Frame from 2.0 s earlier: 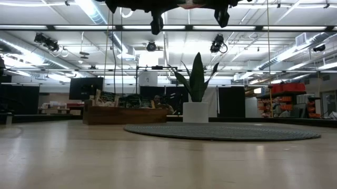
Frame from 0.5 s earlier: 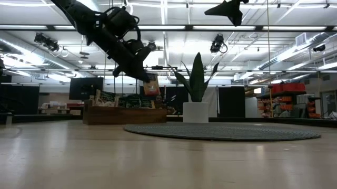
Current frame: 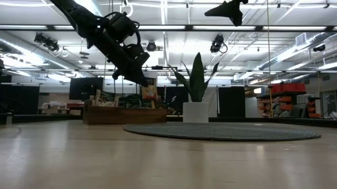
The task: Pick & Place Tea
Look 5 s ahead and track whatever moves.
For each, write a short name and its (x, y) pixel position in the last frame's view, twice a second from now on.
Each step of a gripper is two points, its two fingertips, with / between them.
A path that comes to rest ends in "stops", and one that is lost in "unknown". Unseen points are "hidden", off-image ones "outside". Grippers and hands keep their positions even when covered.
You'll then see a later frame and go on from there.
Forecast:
orange tea packet: (149, 89) (150, 91) (150, 96) (150, 100) (150, 103) (150, 103) hidden hidden hidden hidden hidden
robot's left gripper: (147, 84)/(147, 84) (148, 87)/(148, 87) (147, 91)/(147, 91) (147, 95)/(147, 95) (148, 98)/(148, 98) (146, 99)/(149, 98) (146, 87)/(152, 84) (149, 27)/(150, 25) outside outside outside
robot's right gripper: outside/(205, 14) outside/(205, 14) outside/(205, 14) outside/(205, 14) outside/(205, 15) outside/(205, 15) outside/(205, 15) (206, 7)/(206, 8) (224, 5)/(224, 5) (230, 10)/(230, 10) (230, 9)/(230, 9)

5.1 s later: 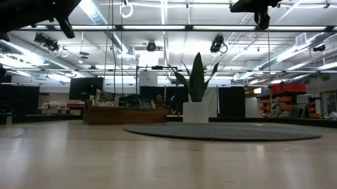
robot's left gripper: outside (81, 0)/(81, 0) (89, 25)/(89, 25) (90, 49)/(90, 49) (89, 52)/(89, 52) stops
robot's right gripper: (230, 10)/(230, 10) (231, 13)/(231, 13) (233, 16)/(233, 16) (235, 20)/(235, 20) (242, 25)/(242, 25) (252, 1)/(252, 1) outside outside (274, 7)/(274, 7) (268, 43)/(268, 43) (268, 43)/(268, 43)

